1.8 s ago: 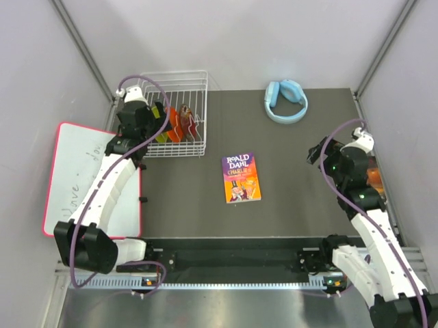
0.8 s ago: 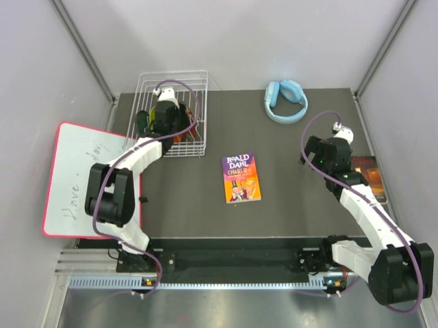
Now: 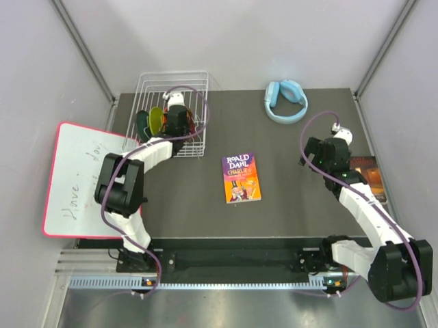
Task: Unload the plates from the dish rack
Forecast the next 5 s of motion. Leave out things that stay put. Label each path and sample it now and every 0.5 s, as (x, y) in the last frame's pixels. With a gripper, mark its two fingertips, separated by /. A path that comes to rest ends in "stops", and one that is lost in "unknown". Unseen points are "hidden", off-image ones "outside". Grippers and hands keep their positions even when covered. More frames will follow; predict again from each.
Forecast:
red floral plate: (188, 122) hidden hidden (218, 133) (236, 143) (249, 150) (253, 151) (270, 154) (300, 160) (299, 171) (298, 172)
robot's left gripper: (179, 123)/(182, 123) (181, 115)/(184, 115) (190, 110)/(194, 110) (205, 131)/(208, 131) (226, 143)/(229, 143) (235, 146)/(238, 147) (242, 149)/(244, 149) (239, 152)/(248, 152) (210, 137)/(233, 141) (173, 124)/(195, 121) (175, 127)/(193, 124)
robot's right gripper: (302, 156)/(325, 163) (305, 155)/(328, 163) (295, 158)/(316, 164) (272, 155)/(291, 158) (252, 154)/(269, 153) (256, 158)/(274, 159) (256, 154)/(269, 154) (270, 156)/(270, 156) (315, 166)/(315, 167) (308, 172)/(309, 172) (308, 171)/(320, 180)

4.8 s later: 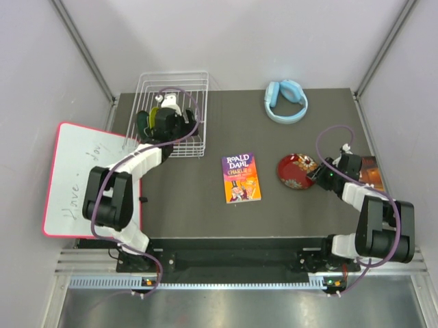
orange plate: hidden (172, 124) (172, 124) (172, 124) (174, 125) (173, 112) (203, 133) (236, 153) (256, 157) (291, 157) (307, 173)
robot's left gripper: (178, 127)/(197, 124) (171, 118)/(190, 114) (159, 114)/(178, 108) (164, 121)/(172, 118) (168, 122)/(169, 121) (157, 109)/(159, 108) (184, 131)/(186, 130) (227, 148)/(228, 148) (235, 153)/(237, 153) (210, 139)/(232, 137) (190, 144)/(213, 141)
robot's right gripper: (308, 175)/(313, 178) (313, 172)/(327, 182) (314, 172)/(329, 182) (313, 173)/(327, 182) (312, 174)/(327, 183) (318, 167)/(333, 176) (283, 159)/(297, 161) (254, 161)/(266, 162) (254, 159)/(254, 159) (312, 155)/(313, 155) (316, 179)/(316, 179)

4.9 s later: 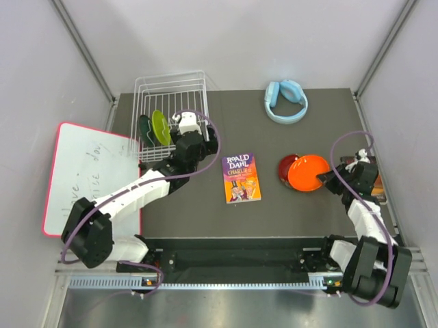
orange plate: (309, 173) (303, 174) (304, 175) (301, 174) stops
lime green plate: (161, 128) (161, 128) (161, 128) hidden (161, 128) (162, 127) (161, 118) (183, 120) (237, 142) (262, 162) (292, 156)
robot's left gripper: (192, 140)/(215, 137) (187, 144)/(211, 141) (169, 140)/(192, 135) (158, 139)/(180, 132) (144, 135)/(163, 125) (153, 128)/(154, 128) (148, 121)/(149, 121) (166, 116)/(167, 115) (223, 145)/(224, 144) (247, 161)/(247, 161) (229, 153)/(249, 153)
robot's right gripper: (319, 176)/(319, 177) (310, 176)/(312, 177) (307, 168)/(319, 177) (308, 168)/(324, 176) (307, 169)/(323, 177) (306, 170)/(321, 178) (306, 169)/(322, 177) (305, 163)/(320, 170) (274, 162)/(286, 165) (267, 160)/(270, 161) (300, 157)/(301, 158)

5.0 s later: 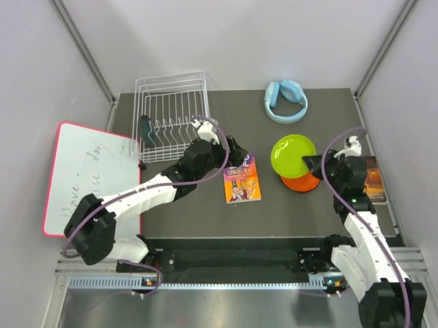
lime green plate: (294, 156) (300, 166) (303, 175) stops
dark teal plate: (148, 131) (148, 131) hidden hidden hidden hidden hidden hidden hidden (142, 108) (171, 118)
robot's left gripper: (226, 151)/(247, 151) (175, 129)/(200, 125) (155, 130)/(179, 123) (149, 135)/(172, 127) (139, 134)/(161, 125) (135, 137)/(153, 128) (139, 132)/(146, 128) (140, 132)/(144, 130) (139, 131)/(143, 129) (133, 113)/(137, 112) (154, 117)/(157, 115)
robot's right gripper: (305, 157)/(305, 158) (316, 174)/(316, 174) (308, 171)/(318, 178) (312, 167)/(328, 175) (312, 166)/(327, 175) (310, 167)/(326, 175) (310, 166)/(325, 174) (310, 167)/(325, 175) (312, 166)/(328, 174) (311, 168)/(327, 176) (307, 169)/(322, 176)

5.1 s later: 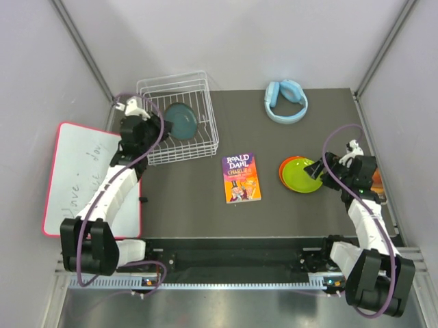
dark teal plate: (181, 122) (237, 147) (247, 155) (251, 158) (258, 162) (270, 167) (276, 167) (299, 172) stops
robot's left gripper: (170, 124)/(173, 123) (226, 148)/(229, 147) (236, 153)/(238, 153) (240, 155)/(242, 155) (246, 158)/(249, 158) (260, 165)/(262, 165) (259, 163)/(268, 163) (234, 146)/(254, 151) (223, 146)/(245, 152) (220, 146)/(242, 152) (211, 144)/(234, 149)
robot's right gripper: (306, 168)/(320, 175) (304, 165)/(318, 170) (301, 163)/(314, 169) (299, 163)/(311, 169) (293, 161)/(306, 166) (277, 164)/(286, 168) (283, 164)/(283, 164) (312, 172)/(313, 172) (309, 171)/(313, 175) (313, 165)/(328, 172) (317, 164)/(335, 171)

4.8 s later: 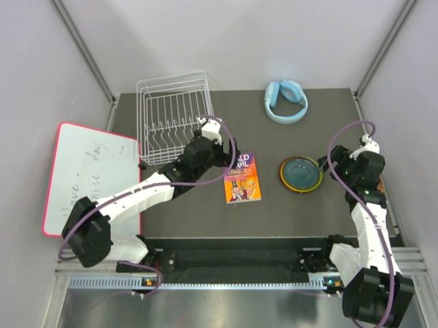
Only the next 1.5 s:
robot's left gripper: (217, 146)/(239, 152) (189, 145)/(214, 146) (174, 153)/(199, 152) (170, 151)/(196, 151)
robot's right gripper: (320, 160)/(337, 168) (303, 166)/(322, 170) (299, 164)/(320, 166) (304, 161)/(325, 165)

